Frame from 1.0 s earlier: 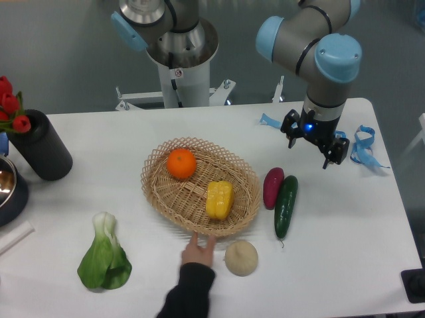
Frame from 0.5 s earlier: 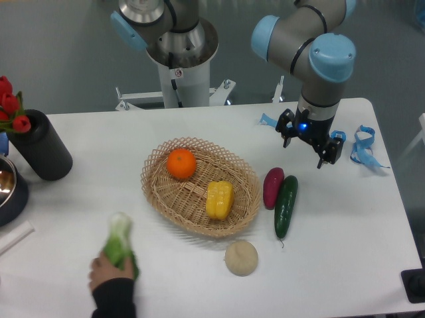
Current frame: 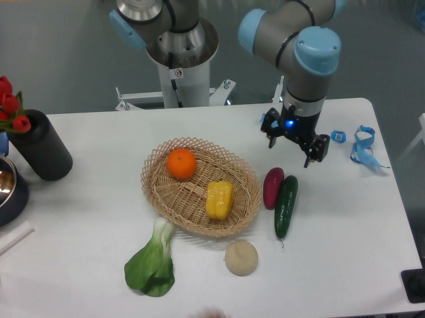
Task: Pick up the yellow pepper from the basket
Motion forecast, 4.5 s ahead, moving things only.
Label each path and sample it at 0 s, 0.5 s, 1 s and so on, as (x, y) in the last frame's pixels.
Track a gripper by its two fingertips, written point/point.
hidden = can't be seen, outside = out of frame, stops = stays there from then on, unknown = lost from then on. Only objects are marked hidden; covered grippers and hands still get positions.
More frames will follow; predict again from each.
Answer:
yellow pepper: (220, 199) (220, 199) (220, 199) (220, 199) hidden (220, 199) (221, 199) (225, 198) (241, 196) (261, 194)
gripper: (309, 162)/(277, 144) (273, 178)/(237, 164) (251, 201)/(215, 188) (246, 211)/(209, 201) (240, 219)/(204, 210) (232, 217)/(197, 209) (226, 216)/(200, 211) (219, 214)/(208, 212) (239, 208)/(229, 207) (264, 209)/(255, 207)

